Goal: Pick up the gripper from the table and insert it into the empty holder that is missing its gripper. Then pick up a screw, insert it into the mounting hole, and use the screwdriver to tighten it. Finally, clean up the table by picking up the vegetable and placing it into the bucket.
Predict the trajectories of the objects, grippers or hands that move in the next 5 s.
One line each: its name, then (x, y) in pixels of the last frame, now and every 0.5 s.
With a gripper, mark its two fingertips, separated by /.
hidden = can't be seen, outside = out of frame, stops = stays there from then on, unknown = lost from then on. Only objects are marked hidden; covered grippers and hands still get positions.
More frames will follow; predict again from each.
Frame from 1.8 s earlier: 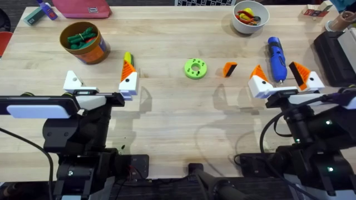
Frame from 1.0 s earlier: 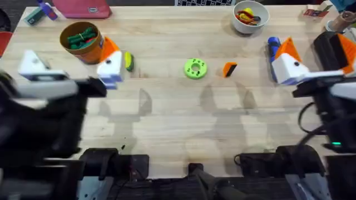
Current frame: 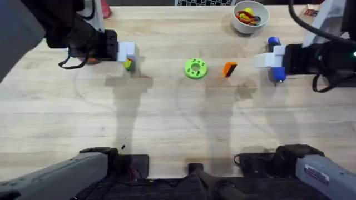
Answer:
robot's left gripper: (101, 56)/(131, 57) (112, 57)/(138, 54) (121, 59)/(142, 56) (131, 61)/(137, 60) (134, 61)/(134, 61) (127, 40)/(127, 40) (105, 35)/(135, 30) (103, 35)/(134, 31) (102, 41)/(132, 37) (105, 24)/(136, 22) (96, 49)/(129, 46)

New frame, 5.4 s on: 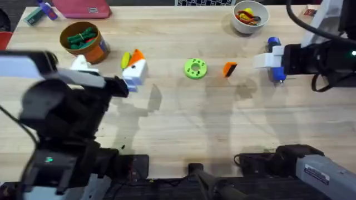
robot's left gripper: (107, 51)/(138, 51) (122, 57)/(151, 66) (138, 69)/(163, 81) (167, 87)/(183, 116) (170, 91)/(184, 121) stops
robot's right gripper: (259, 63)/(289, 62) (259, 63)/(289, 62) (259, 63)/(289, 62) (259, 63)/(289, 62) (259, 63)/(288, 62) (259, 63)/(288, 62) (259, 63)/(289, 62) (254, 63)/(283, 61) (228, 63)/(255, 57) (223, 73)/(248, 68) (224, 67)/(245, 63)

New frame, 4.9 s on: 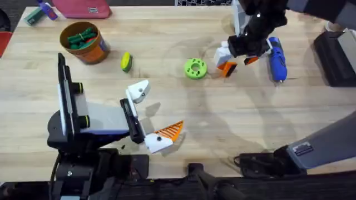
orange gripper finger: (229, 69) (230, 69) (222, 57) (208, 38) (183, 62) (176, 83) (172, 93) (163, 94) (159, 96) (156, 93) (154, 92)
robot's right gripper: (224, 66)/(245, 63) (233, 66)/(236, 65) (232, 65)/(232, 65) (215, 35)/(215, 35) (192, 65)/(192, 65) (187, 82)/(187, 82) (185, 91)/(185, 91) (174, 89)/(174, 89) (170, 94)/(170, 94) (167, 88)/(167, 88) (164, 88)/(164, 88)

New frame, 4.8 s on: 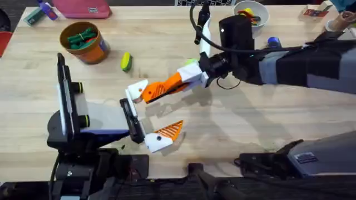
orange gripper finger: (156, 92) (152, 92) (149, 91) (147, 90) (148, 90) stops
robot's right gripper: (166, 88)/(166, 88) (162, 88)/(162, 88) (157, 86)/(157, 86) (155, 86)/(155, 86) (153, 84)/(156, 87) (148, 81)/(158, 89) (177, 65)/(192, 74) (193, 64)/(217, 62) (195, 70)/(211, 66) (197, 72)/(205, 70) (195, 73)/(201, 71)

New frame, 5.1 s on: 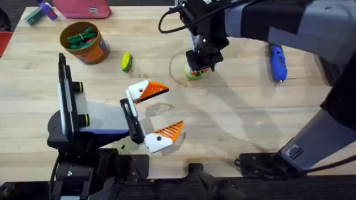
small black screw: (198, 73) (198, 72) (195, 55) hidden hidden hidden hidden hidden hidden hidden hidden
robot's right gripper: (197, 72)/(200, 71) (199, 71)/(199, 71) (203, 47)/(203, 47) (168, 52)/(168, 52) (143, 78)/(143, 78) (138, 85)/(138, 85) (139, 87)/(139, 87) (140, 86)/(140, 86) (140, 87)/(140, 87) (140, 88)/(140, 88) (139, 90)/(140, 86)

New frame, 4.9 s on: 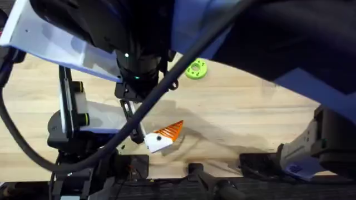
orange gripper finger: hidden hidden hidden (150, 91) (150, 91) (150, 91) (156, 104) stops
small black screw: hidden hidden hidden (141, 90) (141, 90) (141, 90) (146, 103) (147, 106) stops
robot's left gripper: (170, 91)/(184, 121) (170, 92)/(184, 121) (170, 92)/(184, 122) (170, 92)/(184, 122) (170, 92)/(184, 122) (170, 92)/(184, 122) (175, 103)/(178, 109) (177, 106)/(177, 106) stops
robot's right gripper: (140, 88)/(140, 88) (139, 100)/(146, 65) (142, 79)/(160, 43) (221, 62)/(252, 47) (264, 58)/(299, 61) (268, 57)/(303, 61) (268, 57)/(303, 61) (269, 57)/(303, 61) (285, 39)/(317, 42) (271, 46)/(297, 46) (263, 54)/(286, 54)

